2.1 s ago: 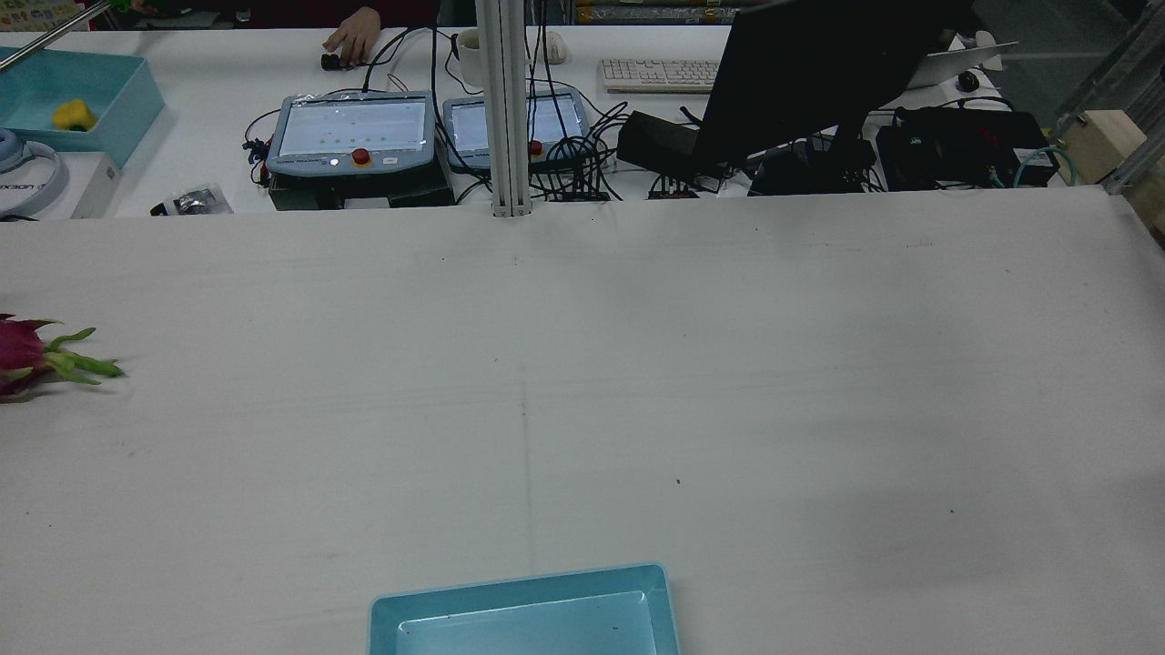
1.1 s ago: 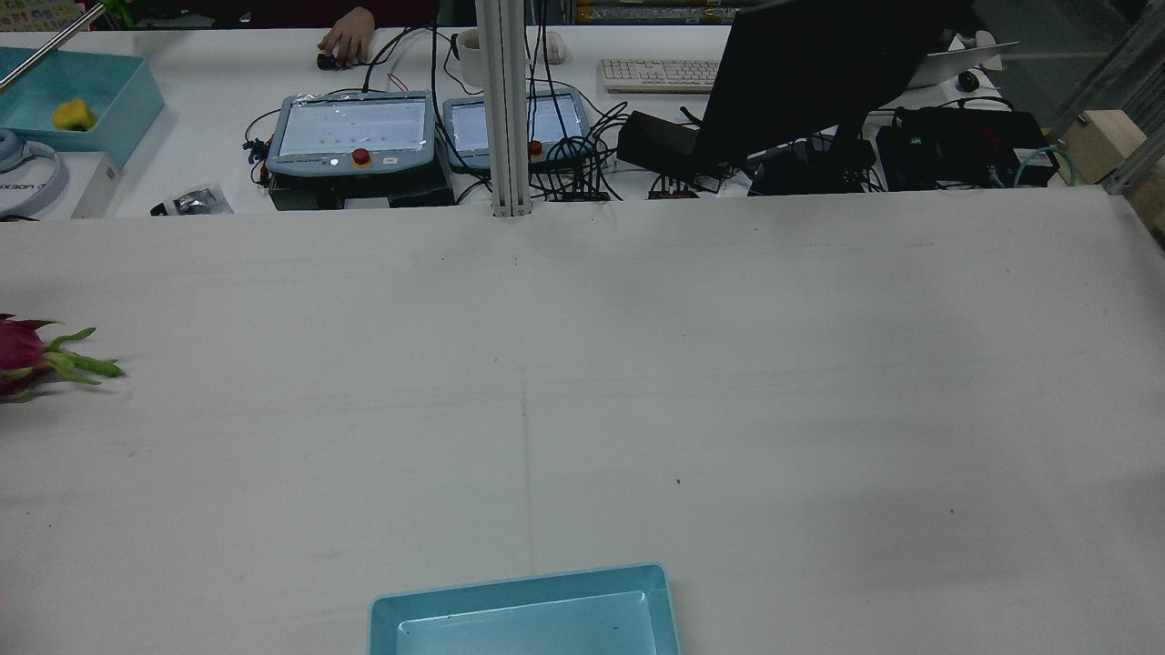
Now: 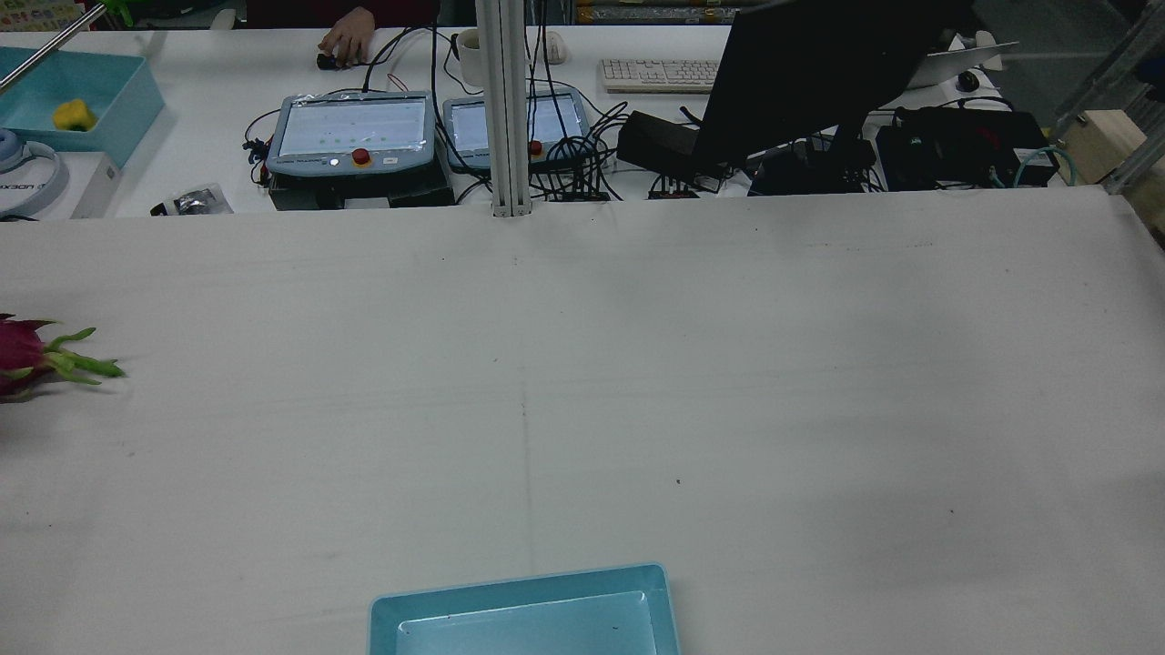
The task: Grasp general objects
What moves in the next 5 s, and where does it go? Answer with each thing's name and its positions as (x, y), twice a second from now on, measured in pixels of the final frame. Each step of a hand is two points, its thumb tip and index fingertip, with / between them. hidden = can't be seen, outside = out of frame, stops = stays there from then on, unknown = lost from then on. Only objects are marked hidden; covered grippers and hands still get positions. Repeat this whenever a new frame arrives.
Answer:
robot hand: outside outside (47, 414)/(29, 256) (54, 415)/(31, 268) (56, 414)/(29, 271) (67, 406)/(36, 268) (70, 407)/(39, 271) (73, 406)/(40, 272) (75, 406)/(42, 273) (79, 400)/(45, 279) (83, 387)/(55, 298)

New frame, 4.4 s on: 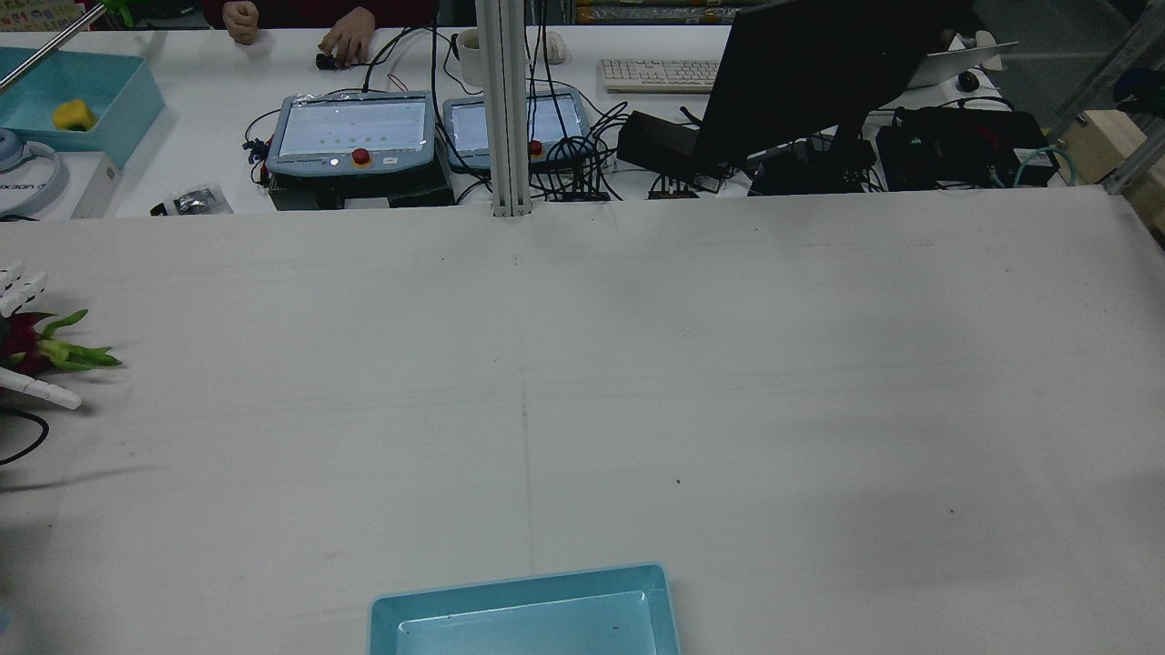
dragon fruit: (20, 348) (20, 346) (22, 344) (22, 347) (25, 344) (60, 337) (96, 312) (146, 289) (205, 296) (278, 328) (380, 477)
robot hand: (78, 402)/(44, 277) (84, 389)/(55, 296) (75, 373)/(56, 311) (60, 378)/(42, 320) (67, 370)/(45, 320) (97, 350)/(91, 316) (118, 315)/(130, 286) (152, 287)/(170, 254) (209, 287)/(220, 255) (269, 326)/(279, 293) (366, 495)/(385, 452)

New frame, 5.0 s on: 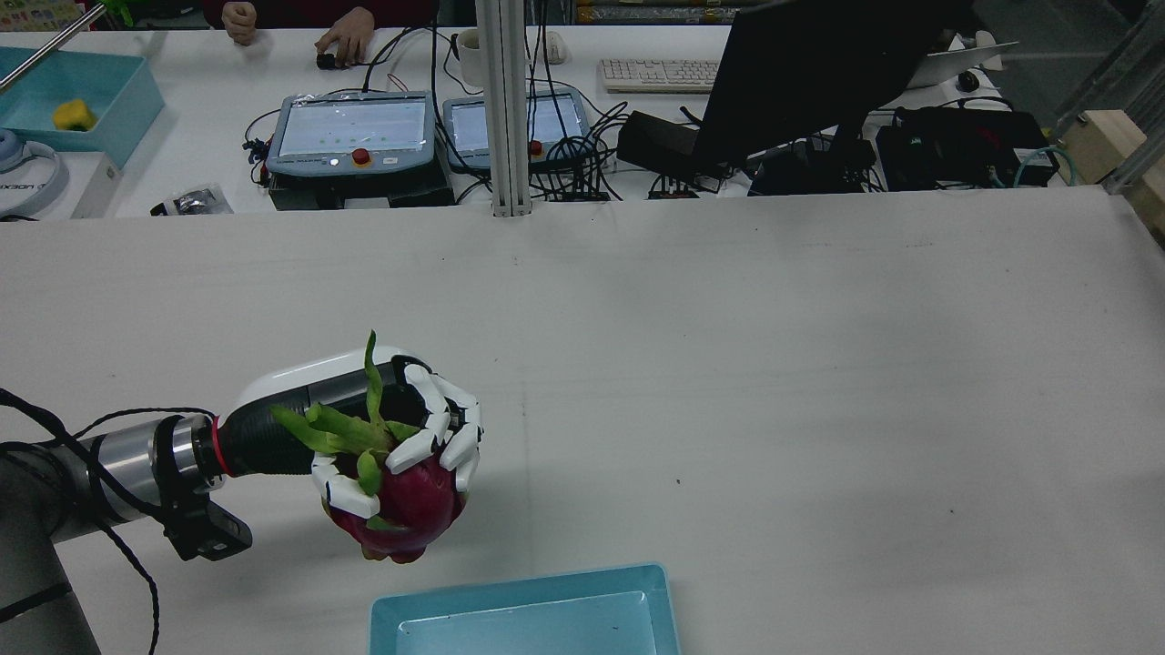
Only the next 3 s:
dragon fruit: (388, 488) (453, 589) (518, 653) (556, 653) (571, 653) hidden (579, 653)
robot hand: (373, 508)/(393, 464) (429, 629)/(453, 571) (487, 653)/(520, 638) (525, 653)/(560, 653) (521, 653)/(621, 653) (494, 653)/(745, 574) (469, 653)/(733, 552)

